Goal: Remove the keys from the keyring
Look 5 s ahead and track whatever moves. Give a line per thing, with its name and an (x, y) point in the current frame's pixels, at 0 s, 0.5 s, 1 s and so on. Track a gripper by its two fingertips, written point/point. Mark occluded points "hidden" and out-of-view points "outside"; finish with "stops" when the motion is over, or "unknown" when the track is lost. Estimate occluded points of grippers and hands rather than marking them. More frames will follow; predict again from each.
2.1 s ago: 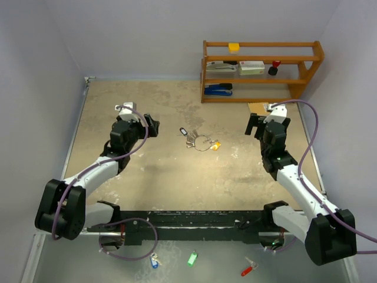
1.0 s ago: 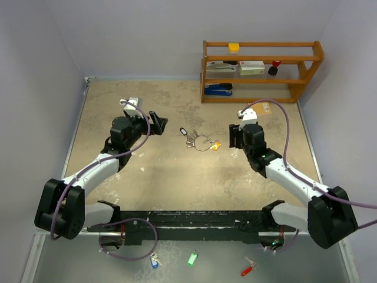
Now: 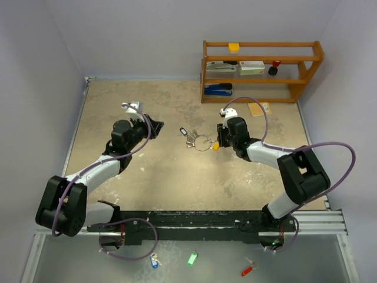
robot's left gripper: (160, 122)/(163, 123) (158, 123)/(162, 124) (158, 123)/(161, 124) (158, 123)/(161, 123) (158, 123)/(161, 123) (159, 123)/(162, 124) (171, 111)/(174, 114) (185, 121)/(187, 126) (193, 131)/(195, 137) (197, 129)/(198, 136) (198, 130)/(198, 134)
robot's right gripper: (218, 138)/(223, 137) (217, 138)/(221, 137) (217, 141)/(221, 140) (218, 138)/(218, 138) (216, 136)/(216, 136) (214, 123)/(214, 123) (204, 117)/(204, 117) (198, 123)/(198, 123) stops

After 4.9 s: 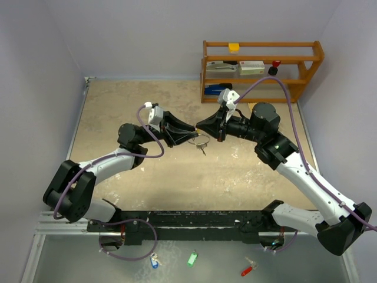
metal keyring with tagged keys: (200, 141) (196, 144) (199, 168) (197, 169) (196, 170) (196, 171) (194, 175) (189, 169) (189, 143) (195, 141) (198, 143)
robot's left gripper: (198, 129)/(198, 134) (198, 131)/(198, 135) (199, 135)/(199, 136) (196, 130)/(197, 132) (177, 123)/(179, 124) (164, 123)/(167, 124) (163, 123)/(166, 124) (161, 123)/(164, 124) (158, 121)/(162, 122) (171, 117)/(174, 119) (164, 117)/(168, 119)
robot's right gripper: (196, 124)/(196, 124) (197, 124)/(197, 124) (196, 123)/(196, 123) (211, 123)/(213, 121) (212, 160)/(215, 158) (201, 170)/(205, 166) (197, 175)/(202, 171) (194, 163)/(194, 163) (195, 133)/(195, 133) (192, 118)/(192, 118) (200, 123)/(219, 115)

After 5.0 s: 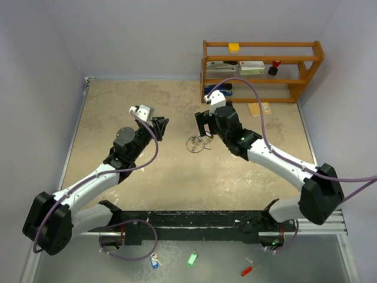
robot's left gripper: (164, 117)/(168, 119) (163, 119)/(166, 120) (163, 120)/(166, 122) (163, 120)/(166, 122) (162, 120)/(165, 121) (165, 119)/(169, 120) (173, 109)/(183, 115) (182, 104)/(193, 115) (170, 116)/(184, 122) (162, 126)/(175, 130) (161, 127)/(175, 130)
robot's right gripper: (200, 123)/(219, 115) (198, 138)/(209, 133) (199, 143)/(207, 140) (198, 139)/(200, 138) (207, 136)/(207, 136) (209, 110)/(209, 110) (202, 107)/(202, 107) (209, 103)/(209, 103) (206, 123)/(213, 119) (203, 155)/(208, 150) (203, 158)/(207, 154)

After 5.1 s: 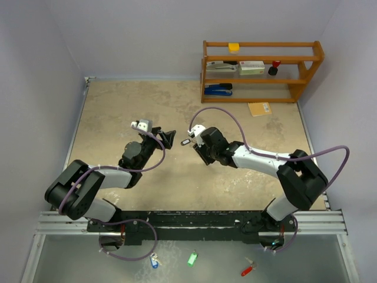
metal keyring with tagged keys: (201, 147) (200, 147) (200, 147) (198, 144) (196, 141) (195, 134) stops
robot's left gripper: (161, 127)/(175, 130) (161, 127)/(174, 130) (159, 127)/(173, 130) (158, 126)/(172, 129) (157, 126)/(171, 128) (156, 125)/(170, 127) (163, 122)/(177, 127) (179, 117)/(191, 129) (180, 117)/(191, 132) (175, 122)/(187, 138) (183, 123)/(193, 140)
robot's right gripper: (202, 158)/(206, 154) (197, 153)/(203, 147) (198, 154)/(203, 149) (196, 150)/(199, 148) (197, 145)/(199, 144) (196, 124)/(196, 124) stops

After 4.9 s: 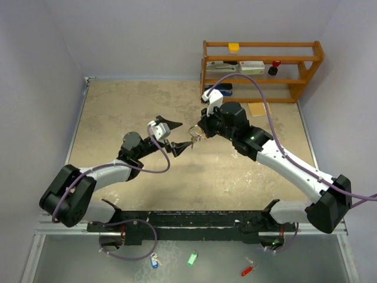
metal keyring with tagged keys: (196, 134) (196, 136) (196, 134) (196, 135) (186, 116) (192, 115) (196, 119) (184, 108) (187, 109) (199, 116) (201, 118)
robot's left gripper: (183, 124)/(192, 141) (187, 120)/(195, 133) (193, 127)/(195, 131) (195, 126)/(195, 127) (172, 107)/(173, 108) (187, 105)/(188, 106) (173, 102)/(174, 103) (179, 106)/(180, 107) (187, 107)/(188, 108) (197, 112)/(198, 113) (202, 112)/(203, 113)
robot's right gripper: (198, 123)/(198, 123) (197, 123)/(197, 123) (197, 123)/(197, 123) (196, 123)/(198, 121) (198, 125)/(207, 119) (199, 123)/(207, 118) (205, 121)/(214, 116) (204, 121)/(218, 113) (201, 131)/(215, 119) (204, 130)/(219, 116) (201, 131)/(215, 117)

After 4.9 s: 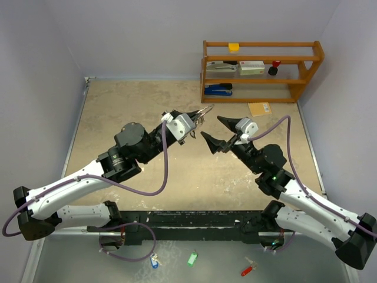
metal keyring with tagged keys: (201, 118) (204, 119) (204, 120) (204, 119) (204, 119) (199, 117) (207, 120) (199, 126) (187, 128) (200, 138) (189, 130)
robot's left gripper: (201, 111)/(202, 113) (204, 112)/(205, 113) (205, 113)/(206, 114) (204, 113)/(205, 114) (204, 113)/(205, 114) (199, 110)/(200, 111) (180, 106)/(189, 113) (173, 115)/(189, 127) (167, 112)/(187, 123) (176, 114)/(196, 128) (185, 115)/(201, 128)
robot's right gripper: (202, 131)/(216, 117) (199, 130)/(212, 117) (199, 128)/(211, 117) (198, 125)/(207, 117) (200, 121)/(205, 116) (202, 119)/(202, 119) (206, 108)/(206, 108) (198, 108)/(198, 108) stops

